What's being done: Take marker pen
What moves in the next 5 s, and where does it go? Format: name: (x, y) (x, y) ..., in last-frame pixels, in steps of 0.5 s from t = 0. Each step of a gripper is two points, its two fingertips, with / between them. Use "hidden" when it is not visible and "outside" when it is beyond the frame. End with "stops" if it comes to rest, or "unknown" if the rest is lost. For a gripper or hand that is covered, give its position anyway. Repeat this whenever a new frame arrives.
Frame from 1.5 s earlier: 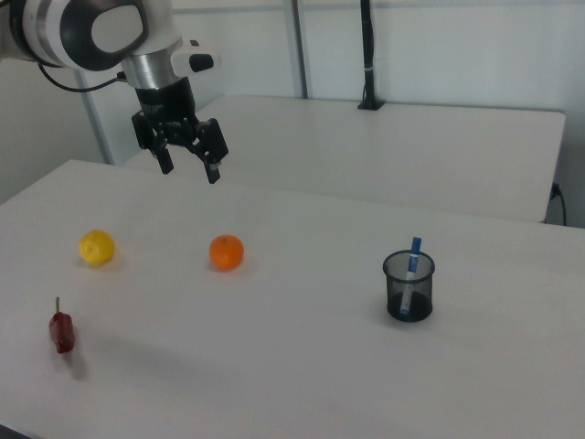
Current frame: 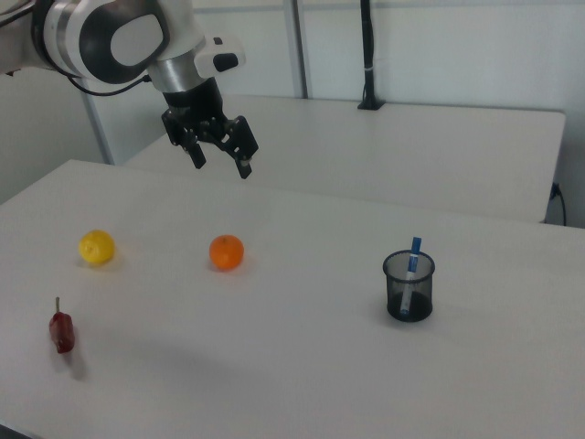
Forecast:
blue and white marker pen: (410, 276) (410, 276) (410, 276) (410, 276) (410, 276) (410, 276) (410, 276) (410, 276) (406, 275) (390, 259) (363, 229)
gripper: (246, 175)/(204, 166) (305, 150)/(263, 142) (375, 163)/(337, 154) (406, 191)/(372, 183) (423, 222)/(393, 213) (429, 243)/(403, 234) (430, 248)/(406, 240) (430, 245)/(406, 237) (423, 242)/(411, 238) (425, 231)/(418, 229) (428, 158)/(421, 157)

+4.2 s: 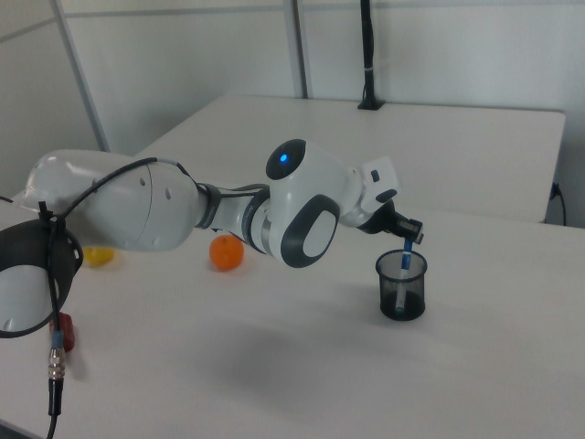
blue and white marker pen: (404, 274) (377, 245) (351, 216) (324, 186) (221, 225) (188, 257) (179, 285) (169, 313) (164, 325) (164, 328) (167, 328)
gripper: (421, 240)/(414, 238) (428, 205)/(422, 204) (420, 125)/(413, 123) (350, 145)/(343, 143) (248, 197)/(241, 194) (182, 253)/(176, 251) (188, 282)/(181, 280) (192, 294)/(186, 292) (200, 296)/(177, 288) (216, 260)/(182, 247) (219, 197)/(183, 182)

